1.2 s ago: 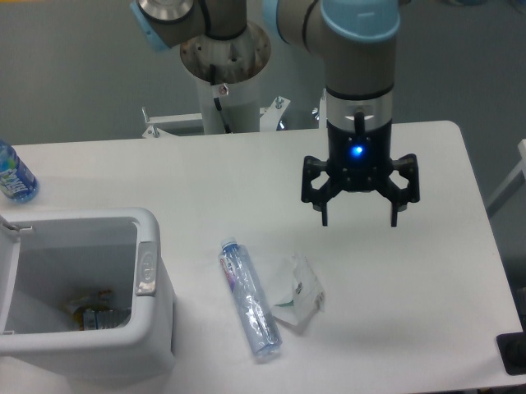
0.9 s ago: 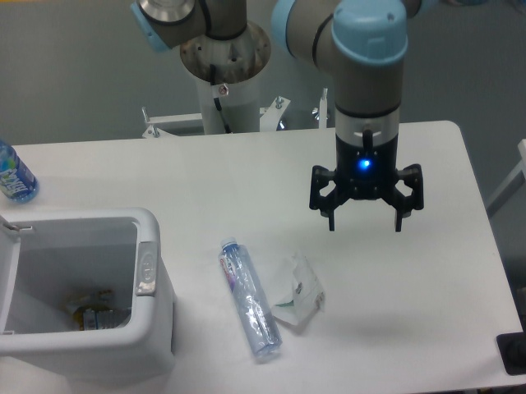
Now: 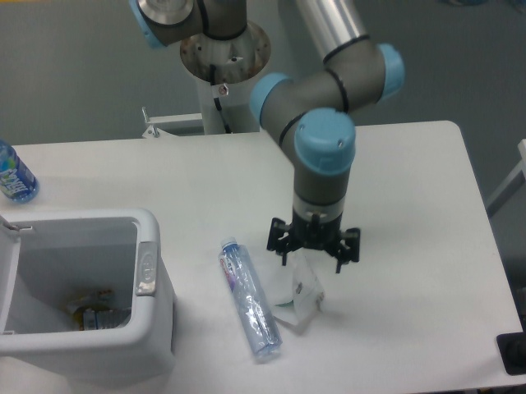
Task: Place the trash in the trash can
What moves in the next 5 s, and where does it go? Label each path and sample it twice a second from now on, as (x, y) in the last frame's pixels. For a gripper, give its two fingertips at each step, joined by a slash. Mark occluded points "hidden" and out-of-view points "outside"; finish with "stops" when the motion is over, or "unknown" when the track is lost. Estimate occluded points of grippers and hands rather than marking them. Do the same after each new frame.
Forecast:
crumpled white plastic wrapper: (301, 295) (301, 295) (302, 301) (308, 308) (275, 305) (187, 291) (120, 283) (99, 289) (101, 302) (102, 306) (102, 306)
gripper: (333, 267)/(284, 260) (313, 290)/(269, 281) (292, 289)/(291, 289) (300, 289)/(300, 289) (311, 289)/(311, 289) (227, 258)/(227, 258) (67, 236)/(51, 231) (116, 235)/(40, 217) (267, 266)/(200, 266) (327, 306)/(271, 310) (319, 322)/(270, 327)

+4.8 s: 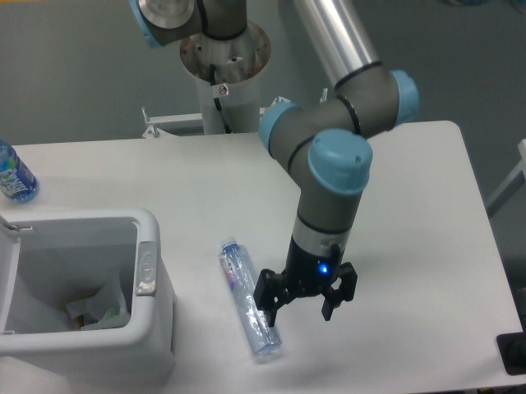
clear empty plastic bottle: (250, 300) (250, 300) (250, 300) (250, 300) (251, 300) (255, 297) (269, 294) (301, 299) (250, 276) (112, 277) (93, 292)
gripper: (323, 315)/(272, 320) (308, 333)/(261, 338) (288, 337)/(243, 341) (280, 337)/(235, 340) (274, 337)/(244, 340) (279, 337)/(249, 339) (290, 337)/(259, 338) (356, 348)/(311, 354) (298, 306)/(240, 310) (145, 318)/(88, 313) (116, 323)/(30, 310)

